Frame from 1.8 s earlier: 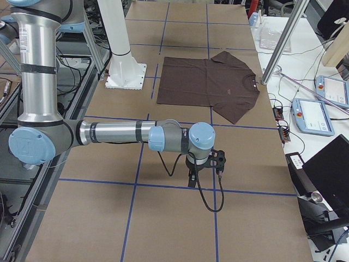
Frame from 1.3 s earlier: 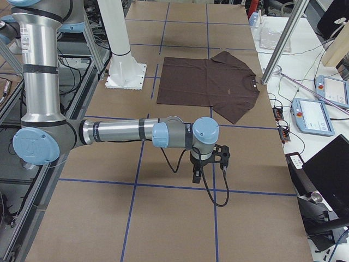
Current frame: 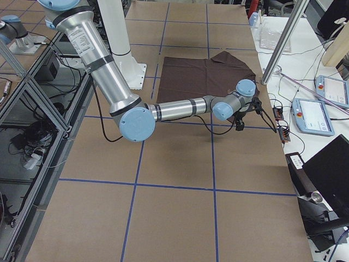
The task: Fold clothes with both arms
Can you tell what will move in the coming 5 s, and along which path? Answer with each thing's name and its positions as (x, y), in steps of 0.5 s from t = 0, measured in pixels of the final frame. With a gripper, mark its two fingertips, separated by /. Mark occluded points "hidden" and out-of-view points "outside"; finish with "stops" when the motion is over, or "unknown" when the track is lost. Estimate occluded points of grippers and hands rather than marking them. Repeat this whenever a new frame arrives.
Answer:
robot's left gripper: outside outside/(214, 2) outside/(214, 2) outside/(214, 2) outside/(214, 3) outside/(214, 3) outside/(215, 3) outside/(215, 3) outside/(215, 3) outside/(216, 5) (223, 17)/(221, 21)
robot's right gripper: (233, 117)/(237, 130) (233, 114)/(236, 126) (234, 111)/(238, 122) (233, 115)/(237, 126) (232, 116)/(235, 126) (233, 118)/(234, 121) (237, 108)/(238, 108) (238, 90)/(238, 90) (234, 85)/(234, 86) (231, 82)/(233, 89) (229, 86)/(231, 96)

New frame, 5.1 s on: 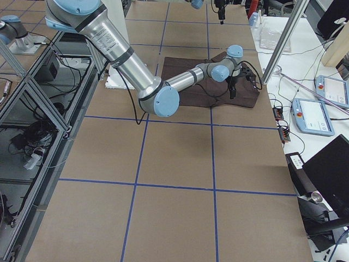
robot's left gripper: (223, 20)/(221, 25) (223, 40)/(224, 45) (225, 45)/(226, 50) (225, 48)/(226, 54) (225, 50)/(226, 55) (226, 52)/(227, 54) (227, 52)/(227, 52) (228, 53)/(228, 53) (230, 61)/(230, 61) (227, 68)/(227, 68) (224, 66)/(226, 69)
robot's right gripper: (229, 88)/(231, 98) (228, 96)/(232, 108) (225, 96)/(228, 108) (222, 97)/(225, 109) (222, 96)/(225, 108) (222, 96)/(225, 108) (221, 96)/(225, 108) stops

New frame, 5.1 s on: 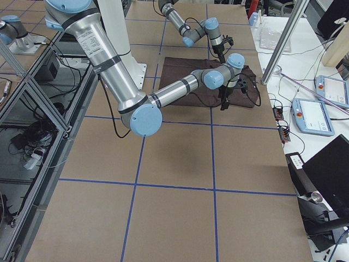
robot's left gripper: (223, 66)/(225, 69) (212, 55)/(213, 59) (204, 42)/(204, 47) (202, 40)/(202, 44) (202, 39)/(202, 43) (202, 39)/(202, 43) (202, 39)/(202, 43) (202, 39)/(202, 43) (202, 39)/(202, 43) (195, 42)/(196, 46) (172, 51)/(174, 56)
robot's right gripper: (219, 98)/(222, 110) (204, 99)/(204, 112) (183, 101)/(182, 113) (168, 98)/(167, 109) (160, 97)/(159, 107) (160, 94)/(158, 104) (160, 96)/(158, 106) (159, 99)/(158, 106) (159, 101)/(159, 101) (159, 97)/(159, 97) (160, 94)/(160, 94)

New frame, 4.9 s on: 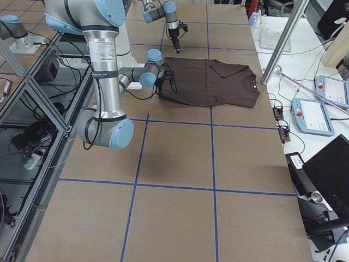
dark brown T-shirt: (208, 82) (209, 82) (209, 82) (209, 82) (209, 82) (208, 82) (208, 82) (201, 82) (195, 82) (188, 81) (195, 81)
robot's left gripper: (174, 50)/(177, 54) (166, 55)/(169, 60) (167, 55)/(169, 60) (165, 55)/(167, 60) (165, 56)/(167, 60) (165, 58)/(166, 60) (165, 57)/(165, 58) (157, 50)/(157, 50) (143, 48)/(143, 48) (150, 45)/(150, 46) (173, 43)/(173, 43)
robot's right gripper: (160, 94)/(160, 94) (161, 92)/(161, 93) (162, 92)/(162, 92) (162, 92)/(162, 92) (162, 92)/(162, 92) (162, 92)/(162, 92) (162, 92)/(162, 92) (152, 89)/(152, 89) (136, 87)/(136, 87) (150, 82)/(150, 83) (180, 80)/(180, 81)

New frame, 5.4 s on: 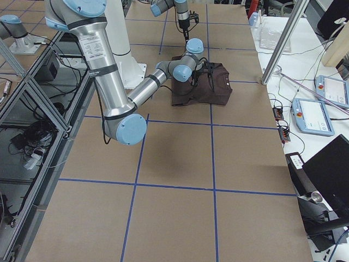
robot's left gripper: (187, 44)/(187, 44) (202, 48)/(202, 48) (208, 52)/(208, 52) (213, 53)/(213, 54) (217, 53)/(217, 53) (218, 54)/(218, 54) (218, 53)/(219, 55) (216, 50)/(219, 55) stops
robot's right gripper: (195, 85)/(195, 85) (209, 93)/(209, 93) (218, 93)/(218, 93) (222, 94)/(222, 95) (223, 96)/(223, 96) (223, 95)/(223, 96) (223, 95)/(222, 97) (222, 91)/(219, 100) (202, 94)/(199, 105) (192, 96)/(190, 106) (189, 101)/(188, 106)

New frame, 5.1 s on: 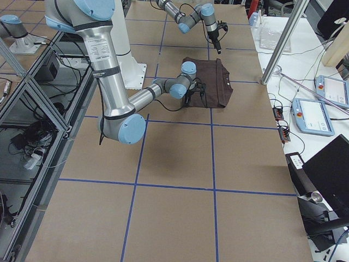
dark brown T-shirt: (206, 83) (206, 83) (206, 83) (206, 83) (195, 88) (184, 93) (176, 95) (170, 96) stops
robot's left gripper: (216, 49)/(219, 54) (216, 49)/(219, 54) (216, 48)/(219, 54) (216, 48)/(219, 54) (216, 48)/(219, 53) (215, 48)/(219, 53) (215, 47)/(218, 52) (193, 53)/(197, 58) (170, 65)/(174, 70) (170, 68)/(174, 71) (175, 68)/(176, 69)
robot's right gripper: (189, 101)/(188, 106) (188, 102)/(187, 107) (187, 101)/(186, 109) (186, 103)/(185, 107) (181, 103)/(181, 103) (153, 105)/(152, 105) (130, 98)/(129, 102) (147, 83)/(143, 94) (166, 75)/(162, 88) (170, 74)/(166, 87) (170, 74)/(166, 87)

